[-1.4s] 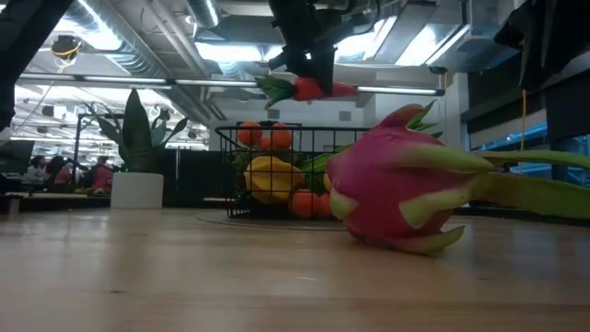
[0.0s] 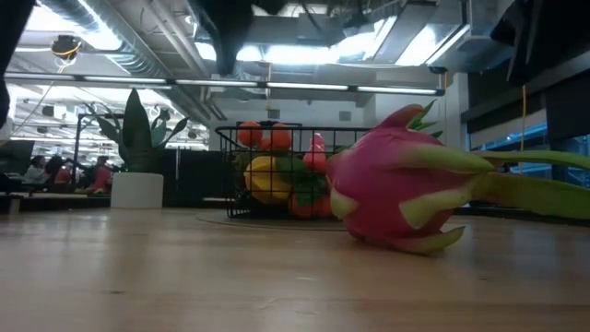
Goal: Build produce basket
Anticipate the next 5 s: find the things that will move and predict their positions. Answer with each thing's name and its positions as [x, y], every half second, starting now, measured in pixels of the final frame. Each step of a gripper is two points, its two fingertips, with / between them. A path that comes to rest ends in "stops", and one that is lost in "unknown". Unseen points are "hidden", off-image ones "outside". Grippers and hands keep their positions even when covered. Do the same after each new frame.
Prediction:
pink dragon fruit: [422, 184] [422, 184] [422, 184] [422, 184] [422, 184] [422, 184] [422, 184] [422, 184] [422, 184] [425, 184] [444, 188]
robot's left gripper: [219, 79]/[222, 79] [133, 57]/[134, 55] [182, 66]/[178, 59] [173, 61]/[158, 51] [173, 61]/[159, 52] [158, 22]/[144, 8] [155, 30]/[144, 16] [157, 48]/[146, 36] [157, 68]/[146, 60] [156, 79]/[145, 72] [156, 79]/[145, 71]
robot's right gripper: [536, 79]/[519, 91] [529, 82]/[513, 94] [527, 80]/[510, 93] [518, 76]/[502, 89] [516, 76]/[501, 88] [509, 76]/[495, 88] [505, 72]/[491, 85] [487, 60]/[476, 74] [477, 33]/[466, 53] [519, 103]/[494, 126] [532, 222]/[527, 224]

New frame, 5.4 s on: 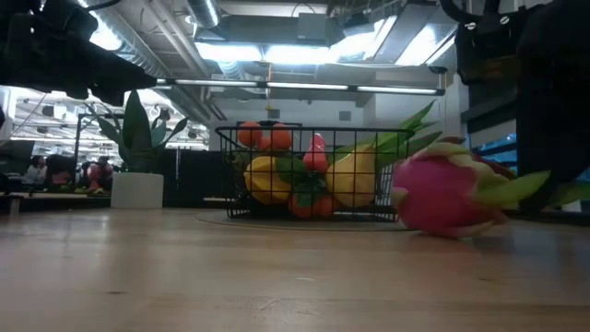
pink dragon fruit: [463, 191] [448, 191] [455, 192] [342, 74] [275, 2] [291, 2] [330, 31] [321, 84] [319, 122] [324, 128] [324, 128]
robot's right gripper: [522, 222]/[524, 220] [511, 221]/[514, 220] [554, 232]/[554, 232] [430, 47]/[430, 47] outside outside [361, 19]/[361, 19] [352, 65]/[352, 65] [360, 116]/[360, 116] [368, 128]/[368, 128] [384, 107]/[382, 109]

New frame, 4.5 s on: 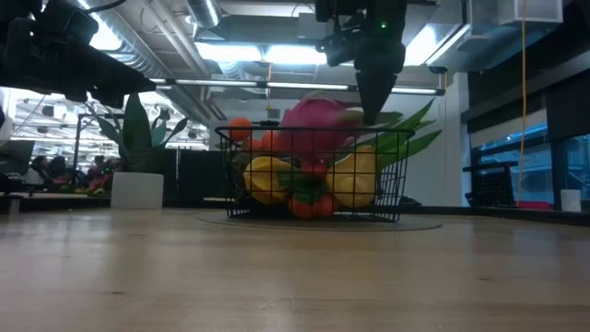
yellow pear: [354, 179] [354, 179] [355, 180] [355, 180] [360, 186] [364, 191] stops
robot's right gripper: [368, 128]/[368, 128] [384, 107]/[382, 109] [384, 76]/[382, 78] [401, 132]/[399, 133] [401, 140]/[399, 138] [384, 125]/[383, 121] [393, 123]/[392, 127] [410, 137]/[408, 141] [407, 136]/[404, 140] [405, 137]/[405, 138] [387, 124]/[387, 124]

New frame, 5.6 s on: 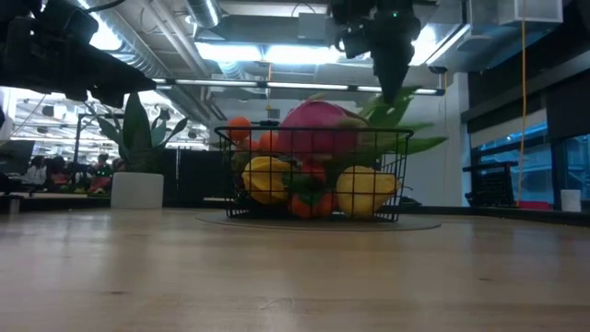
robot's right gripper: [389, 106]/[389, 106] [400, 140]/[400, 140] [414, 117]/[413, 119] [403, 87]/[407, 96] [390, 69]/[386, 78] [413, 110]/[397, 114] [502, 197]/[474, 198] [542, 183]/[510, 188] [528, 118]/[499, 132] [480, 46]/[464, 66] [493, 11]/[477, 34]

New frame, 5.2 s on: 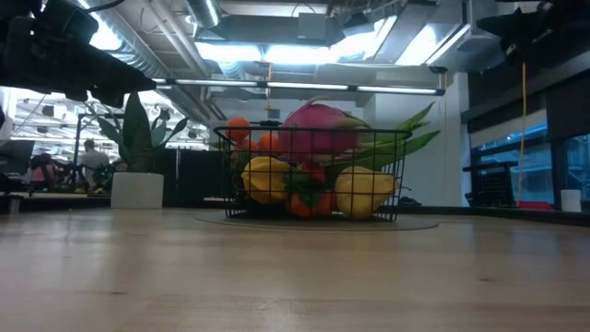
robot's left gripper: [156, 83]/[144, 76] [156, 83]/[144, 76] [156, 83]/[144, 76] [156, 83]/[144, 76] [156, 83]/[144, 76] [156, 83]/[144, 76] [156, 83]/[144, 76] [156, 83]/[144, 76] [156, 83]/[144, 76] [156, 82]/[144, 76] [148, 88]/[130, 79]
robot's right gripper: [496, 5]/[480, 28] outside/[496, 6] outside outside outside [506, 26]/[481, 40] [484, 78]/[466, 88] [481, 80]/[464, 90] [481, 80]/[464, 90] [479, 88]/[463, 98] [478, 92]/[462, 101]

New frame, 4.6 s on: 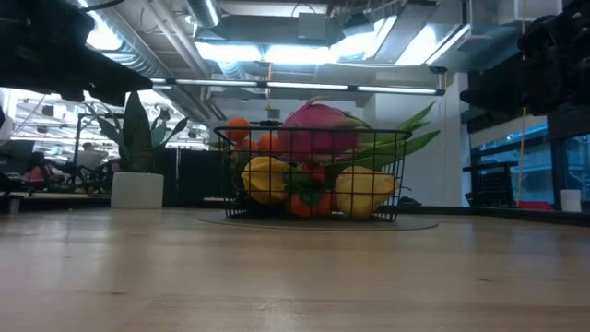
robot's left gripper: [153, 83]/[139, 76] [147, 90]/[129, 80] stops

